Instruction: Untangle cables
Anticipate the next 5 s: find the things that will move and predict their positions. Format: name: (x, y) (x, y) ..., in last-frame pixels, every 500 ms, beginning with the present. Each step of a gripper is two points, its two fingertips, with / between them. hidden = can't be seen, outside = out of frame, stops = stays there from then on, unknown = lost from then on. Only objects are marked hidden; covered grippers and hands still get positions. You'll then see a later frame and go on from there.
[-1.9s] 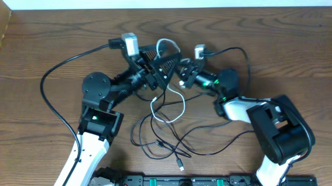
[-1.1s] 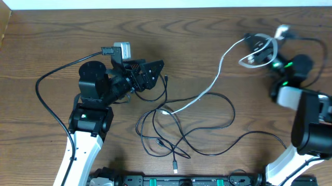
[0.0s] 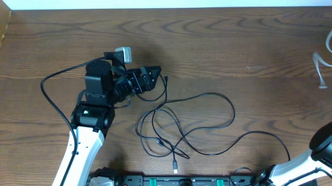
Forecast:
white cable: (323, 63) (330, 89) hidden hidden hidden hidden hidden hidden hidden hidden hidden
black cable with large USB plug: (200, 138) (200, 138) (200, 138) (200, 138) (200, 138) (200, 138) (200, 138) (198, 139) (199, 137) (201, 127) (202, 114)
long black cable with small plugs: (176, 114) (176, 114) (176, 114) (176, 114) (176, 114) (176, 114) (176, 114) (175, 115) (175, 103) (176, 83) (178, 65)
robot's left gripper: (142, 70)/(160, 68) (142, 75)/(160, 73) (142, 75)/(160, 73) (142, 76)/(160, 74) (131, 91)/(151, 86) (116, 103)/(137, 96) (108, 104)/(130, 96) (105, 104)/(128, 97) (105, 104)/(128, 97) (109, 105)/(132, 98) (110, 104)/(132, 97)
robot's right gripper: outside outside outside outside (295, 65)/(315, 76) (235, 71)/(255, 68) (213, 100)/(230, 92) (217, 108)/(217, 108) (212, 85)/(212, 85) outside outside

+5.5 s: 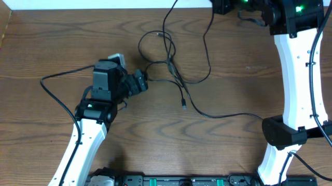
black cable with large USB plug: (203, 101) (193, 102) (184, 102) (174, 103) (181, 113) (187, 120) (187, 122) (187, 122) (184, 117) (181, 114) (178, 111)
long black cable with small plugs: (179, 48) (169, 46) (159, 44) (149, 42) (177, 44) (199, 49) (195, 64) (197, 73) stops
robot's left gripper: (126, 78)/(147, 73) (144, 64)/(164, 63) (138, 63)/(159, 61) (90, 66)/(110, 59) (96, 67)/(111, 63) (131, 71)/(143, 72) (138, 76)/(144, 76) (144, 77)/(150, 78) (150, 72)/(156, 74) (127, 83)/(135, 83) (112, 85)/(122, 83)
robot's right gripper: outside outside outside outside outside outside outside (290, 7)/(311, 10) (248, 22)/(268, 21) (210, 48)/(229, 44) (169, 74)/(185, 67)

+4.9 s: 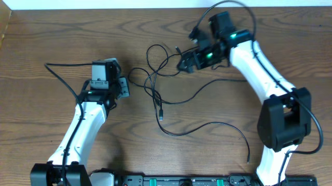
black cable with large USB plug: (178, 111) (178, 111) (178, 111) (178, 111) (178, 111) (182, 104) (187, 96) (192, 99) (190, 101) (186, 103) (178, 94)
long black cable with small plugs: (198, 73) (198, 73) (198, 73) (198, 73) (198, 72) (196, 66) (195, 58) (196, 61) (194, 63) (190, 68) (187, 70)
robot's left gripper: (114, 84)/(124, 83) (110, 87)/(122, 85) (109, 88)/(123, 85) (109, 89)/(123, 86) (109, 89)/(123, 86) (109, 92)/(123, 89) (122, 79)/(137, 78) (132, 53)/(148, 58) (141, 48)/(156, 60) (149, 54)/(150, 55) (138, 47)/(139, 47)
robot's right gripper: (176, 68)/(193, 63) (149, 86)/(161, 78) (149, 80)/(160, 74) (151, 83)/(161, 80) (150, 78)/(155, 77) (154, 79)/(154, 79) (167, 56)/(167, 56) (174, 58)/(174, 58) (170, 61)/(170, 61) (161, 70)/(161, 70) (164, 73)/(169, 70)

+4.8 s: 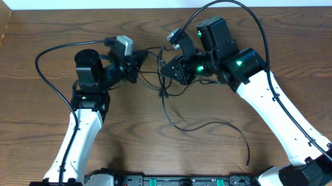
black cable with large USB plug: (184, 102) (169, 82) (162, 78) (155, 74) (150, 68) (149, 57) (137, 44) (171, 34) (226, 32) (278, 38) (291, 36)
long black cable with small plugs: (188, 69) (187, 71) (186, 72) (186, 72) (186, 73) (186, 73) (186, 73) (186, 73) (193, 71) (210, 67) (217, 65)
robot's left gripper: (146, 52)/(147, 52) (132, 42)/(132, 42) (111, 37)/(112, 37) (103, 38)/(104, 38) (102, 38)/(104, 38) (100, 52)/(113, 53) (104, 70)/(121, 69) (105, 83)/(127, 80) (106, 92)/(130, 88) (108, 94)/(131, 89) (108, 94)/(131, 89)
robot's right gripper: (162, 72)/(164, 71) (165, 74)/(178, 66) (166, 75)/(183, 67) (143, 73)/(159, 56) (134, 80)/(134, 80) (138, 40)/(138, 40) (137, 7)/(137, 7) outside outside outside outside

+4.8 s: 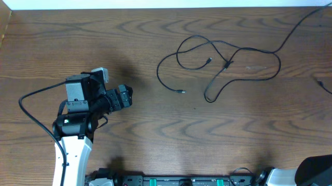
black cable with large USB plug: (298, 39) (281, 30) (272, 24) (284, 31) (266, 28) (236, 23) (234, 22) (282, 29) (322, 41) (321, 36) (319, 38)

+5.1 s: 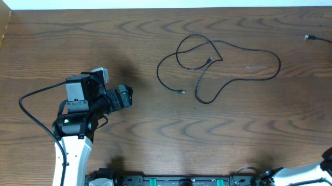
black cable with large USB plug: (318, 39) (323, 53) (328, 96) stops
robot's right gripper: outside outside outside outside (262, 38)/(283, 43) (214, 49)/(233, 35) (211, 62)/(226, 48) (220, 60)/(235, 46) (228, 53)/(245, 38) (232, 54)/(249, 41) (223, 60)/(239, 49)

